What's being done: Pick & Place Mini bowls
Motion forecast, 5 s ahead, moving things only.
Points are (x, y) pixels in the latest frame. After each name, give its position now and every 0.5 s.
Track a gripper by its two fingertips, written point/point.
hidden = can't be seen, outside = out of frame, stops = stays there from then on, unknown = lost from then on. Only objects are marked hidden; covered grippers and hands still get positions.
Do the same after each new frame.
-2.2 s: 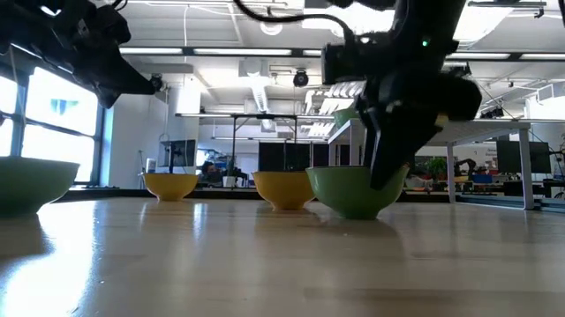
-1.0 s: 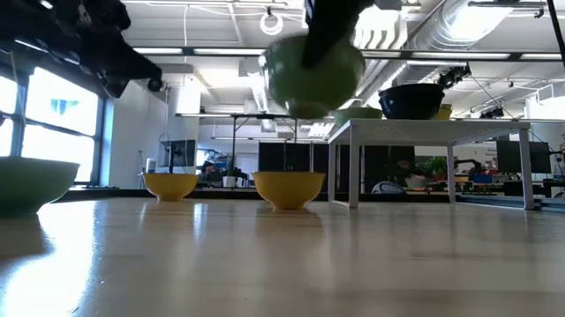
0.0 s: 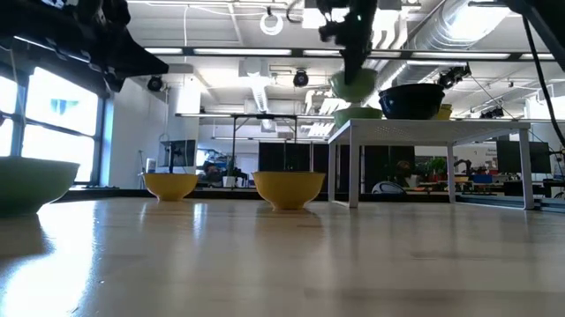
green bowl: (353, 85) (356, 100) (357, 107) (357, 113) stops
robot's left gripper: (168, 55)/(168, 55) (167, 61)/(167, 61) (167, 62)/(167, 61) (165, 66)/(165, 66) (162, 81)/(162, 81) (157, 105)/(157, 105) (173, 113)/(173, 113) (188, 123)/(188, 123) (172, 132)/(181, 129) (161, 151)/(176, 146) (149, 172)/(164, 169)
robot's right gripper: (348, 84)/(348, 84) (351, 102)/(351, 102) (349, 109)/(350, 109) (349, 91)/(353, 93) (307, 60)/(308, 61) (268, 44)/(268, 44) (319, 33)/(319, 33) (352, 26)/(352, 26) stops

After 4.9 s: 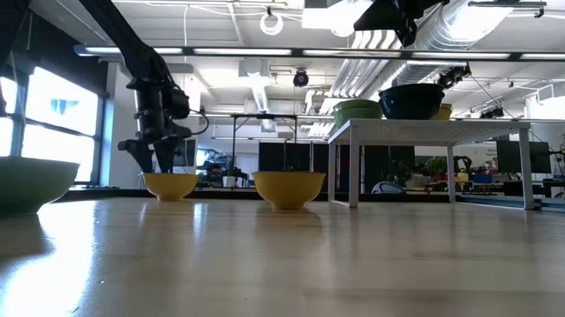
yellow bowl with patterned interior: (170, 187) (171, 187) (165, 173) (186, 112) (227, 58) (227, 111) (265, 145) (298, 182) (327, 188) (336, 185) (330, 189)
robot's left gripper: (151, 169)/(165, 166) (151, 173)/(159, 171) (149, 154)/(149, 154) (165, 100)/(165, 100) (201, 57)/(201, 56) (197, 98)/(197, 97) (232, 138)/(232, 137) (263, 174)/(263, 173) (284, 157)/(290, 151) (284, 142)/(295, 129) (283, 142)/(294, 125)
robot's right gripper: (352, 27)/(352, 27) (353, 28)/(353, 28) (353, 28)/(353, 28) (352, 26)/(352, 26) (356, 25)/(356, 25) (363, 18)/(363, 18) (369, 20)/(369, 22) (368, 19)/(368, 21) (370, 20)/(370, 21) (369, 16)/(369, 23) (365, 7)/(366, 28)

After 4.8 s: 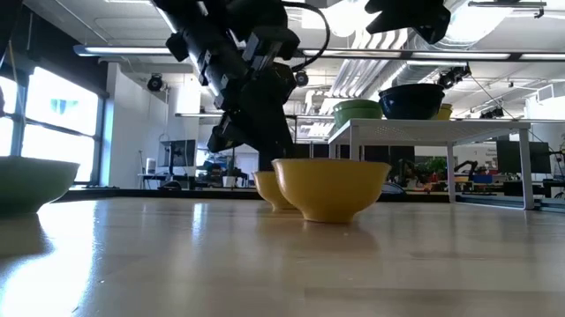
yellow bowl with patterned interior: (331, 189) (329, 189) (329, 189) (329, 189) (329, 189) (329, 189) (329, 189) (329, 189) (329, 189) (323, 188) (303, 140)
robot's left gripper: (284, 140)/(292, 128) (260, 134)/(272, 117) (265, 54)/(265, 53) (279, 31)/(279, 30) (237, 69)/(237, 69) (227, 61)/(227, 61) (203, 75)/(203, 75) (197, 71)/(197, 71) (189, 77)/(189, 77) stops
robot's right gripper: (366, 12)/(368, 29) (364, 8)/(366, 29) (361, 11)/(362, 31) (375, 25)/(376, 50) (374, 60)/(377, 78) (383, 77)/(384, 97) (366, 114)/(364, 124) (358, 126)/(347, 127) (346, 165)/(333, 158) (323, 209)/(318, 203) (290, 152)/(290, 152)

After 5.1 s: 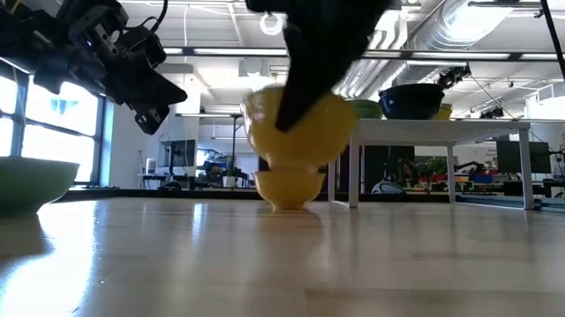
yellow bowl with patterned interior: (298, 129) (308, 53) (369, 32) (406, 65) (436, 93) (435, 97) (432, 100) (431, 105) stops
robot's left gripper: (186, 79)/(186, 79) (192, 67)/(192, 67) (194, 73)/(194, 73) (197, 78)/(197, 78) stops
robot's right gripper: (282, 130)/(282, 130) (299, 54)/(300, 55) (359, 35)/(360, 35) (412, 88)/(412, 88) (423, 105)/(424, 105) (421, 107)/(422, 106) (420, 107)/(422, 106) (418, 98)/(423, 97) (414, 92)/(420, 92) (373, 51)/(374, 52) (327, 16)/(327, 16)

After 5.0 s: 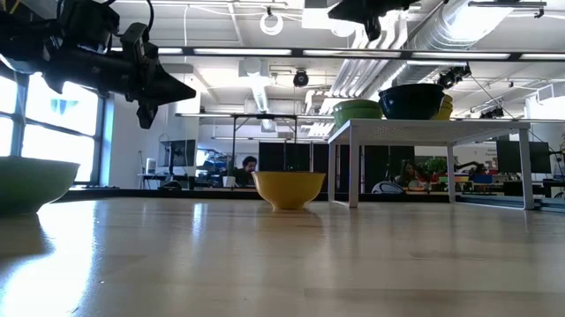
black bowl: hidden hidden hidden hidden hidden hidden (446, 79) (406, 171) (421, 191) stops
robot's right gripper: (327, 16)/(327, 16) outside outside/(536, 3) outside outside outside (476, 110)/(477, 111) (438, 177)/(441, 178) (451, 168)/(472, 176) (440, 112)/(434, 119) (438, 182)/(424, 177)

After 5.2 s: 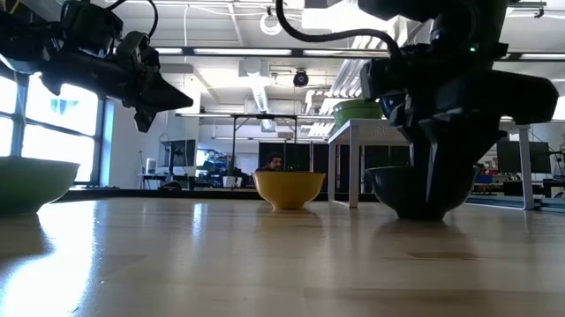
black bowl: (421, 191) (399, 141) (385, 78) (380, 31) (397, 80) (409, 87) (410, 86) (411, 82) (411, 87) stops
robot's right gripper: (433, 203)/(420, 197) (412, 182)/(410, 182) (373, 22)/(373, 23) (380, 33)/(380, 33) (396, 81)/(396, 81) (401, 92)/(402, 91) (400, 88)/(401, 88) (403, 83)/(405, 85) (394, 73)/(398, 77) (366, 45)/(370, 51) (353, 34)/(354, 36)

